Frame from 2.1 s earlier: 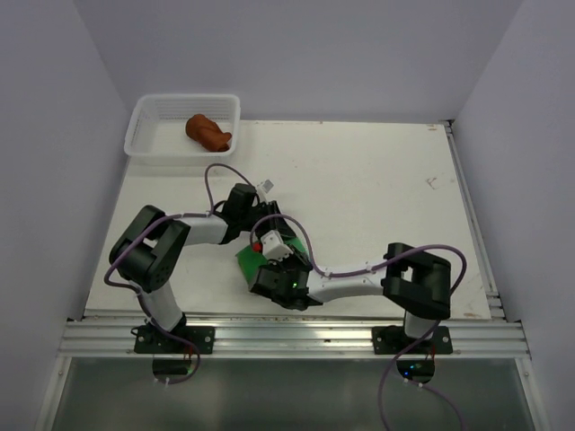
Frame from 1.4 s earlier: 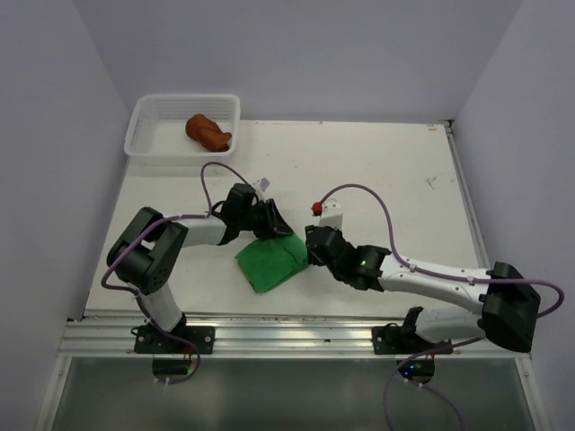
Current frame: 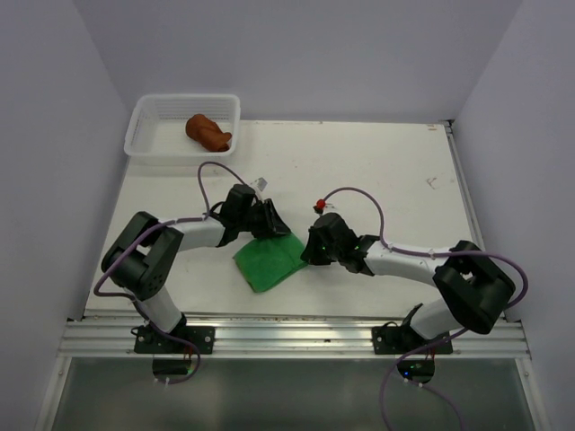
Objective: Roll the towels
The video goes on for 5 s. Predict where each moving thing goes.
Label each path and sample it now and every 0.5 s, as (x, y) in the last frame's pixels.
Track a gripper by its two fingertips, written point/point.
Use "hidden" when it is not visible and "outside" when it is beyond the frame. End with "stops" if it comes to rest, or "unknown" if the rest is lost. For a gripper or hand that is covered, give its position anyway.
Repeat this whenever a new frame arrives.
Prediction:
green towel: (270, 261) (271, 262) (267, 265) (261, 272) (261, 281) (259, 286) (258, 287) (258, 288) (258, 289) (258, 289) (265, 282)
robot's left gripper: (283, 232)/(289, 230) (284, 227)/(290, 225) (283, 218)/(290, 216) (278, 228)/(285, 226) (272, 246)/(279, 244) (266, 259)/(273, 258) stops
robot's right gripper: (303, 257)/(304, 257) (309, 256)/(310, 256) (302, 263)/(302, 263) (288, 274)/(288, 274) (288, 276)/(288, 276) (286, 279)/(286, 278) (284, 278)/(293, 269) (278, 264)/(290, 257) (279, 268)/(292, 261) (281, 278)/(294, 272) (287, 275)/(291, 273)

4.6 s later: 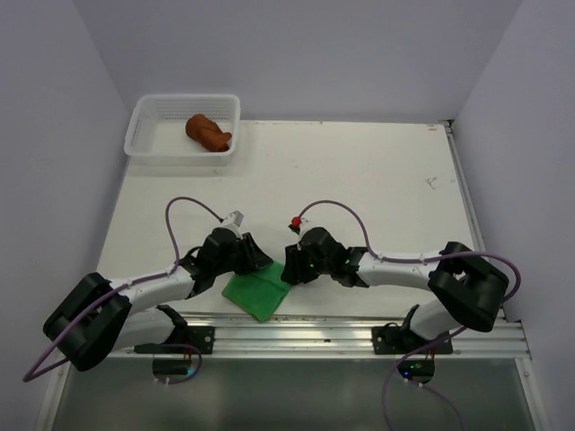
green towel: (257, 290) (267, 280) (270, 272) (268, 272) (266, 275) stops
robot's left gripper: (265, 262)/(271, 260) (266, 257)/(274, 255) (266, 231)/(275, 229) (266, 229)/(275, 227) (263, 245)/(272, 243) (262, 256)/(271, 254) stops
robot's right gripper: (282, 278)/(290, 275) (291, 272)/(295, 271) (300, 264)/(305, 262) (288, 274)/(293, 271) (281, 283)/(285, 279) (280, 283)/(284, 280) (278, 283)/(291, 273) (289, 271)/(304, 265) (286, 278)/(301, 275) (282, 279)/(302, 275) (278, 277)/(299, 272)

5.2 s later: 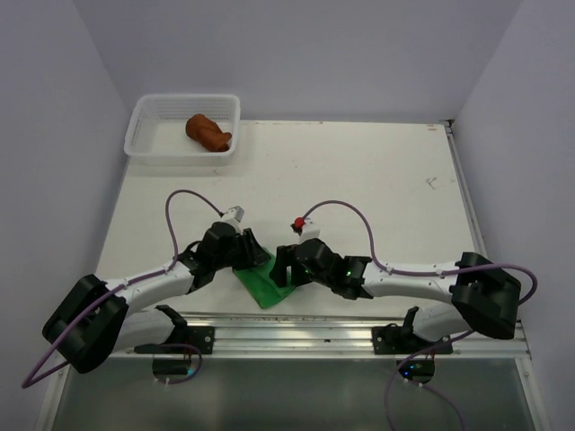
green towel: (264, 277) (264, 277) (266, 277) (266, 277) (265, 277) (265, 278) (264, 278) (263, 279) (262, 279) (258, 278) (253, 272)
robot's left gripper: (261, 258)/(269, 257) (261, 258)/(269, 257) (264, 250)/(274, 248) (265, 241)/(275, 239) (263, 243)/(273, 242) (258, 264)/(268, 263) (258, 264)/(267, 263) (256, 265)/(266, 264) (254, 266)/(264, 265) (241, 263)/(267, 257) (227, 263)/(255, 256)
robot's right gripper: (271, 275)/(292, 269) (275, 279)/(291, 275) (278, 283)/(285, 279) (275, 277)/(282, 272) (272, 285)/(278, 280) (271, 286)/(278, 280) (268, 289)/(286, 276) (274, 281)/(295, 274) (270, 291)/(281, 287) (269, 285)/(276, 281) (265, 285)/(272, 281)

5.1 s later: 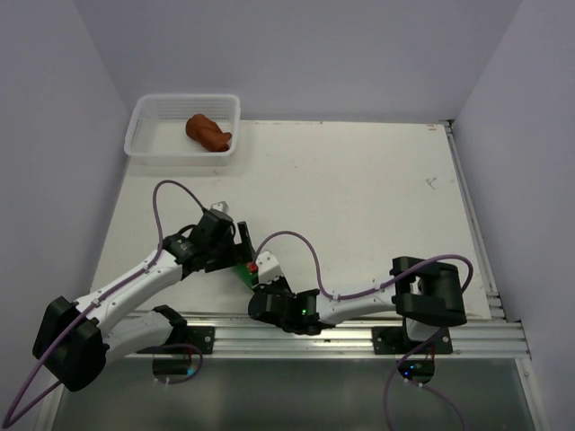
green towel: (252, 271) (250, 268) (248, 267) (247, 268) (246, 269) (246, 271) (244, 268) (236, 239) (209, 182) (171, 136) (174, 134)
robot's left gripper: (227, 264)/(255, 256) (230, 271)/(257, 262) (228, 278)/(255, 269) (227, 281)/(255, 272) (234, 279)/(250, 275) (238, 277)/(249, 275) (238, 274)/(249, 273) (231, 248)/(242, 246) (198, 169)/(209, 164) (161, 135)/(171, 129) (169, 140)/(178, 134)
robot's right gripper: (263, 285)/(270, 281) (250, 284)/(257, 280) (249, 283)/(256, 279) (245, 287)/(252, 282) (241, 288)/(248, 283) (242, 292)/(259, 281) (266, 291)/(284, 281) (282, 290)/(301, 281) (290, 278)/(310, 270) stops

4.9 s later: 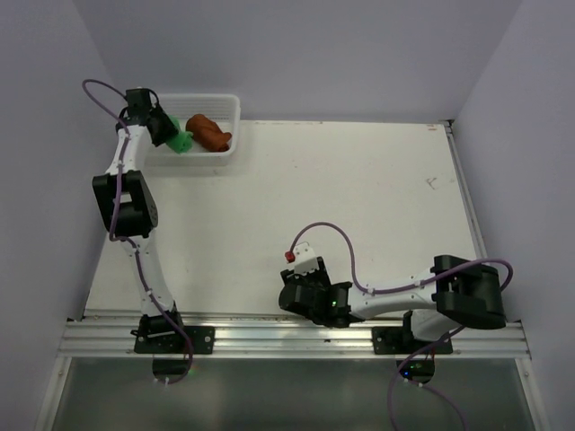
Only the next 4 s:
robot's left gripper: (169, 139)/(177, 133) (173, 154)/(182, 146) (166, 154)/(184, 139) (160, 142)/(180, 127) (154, 112)/(179, 97) (187, 167)/(216, 160) (192, 192)/(221, 188) stops
robot's right gripper: (293, 280)/(311, 272) (289, 279)/(307, 272) (287, 278)/(305, 271) (289, 274)/(307, 267) (292, 238)/(312, 234) (357, 194)/(380, 199) (363, 194)/(394, 200) stops

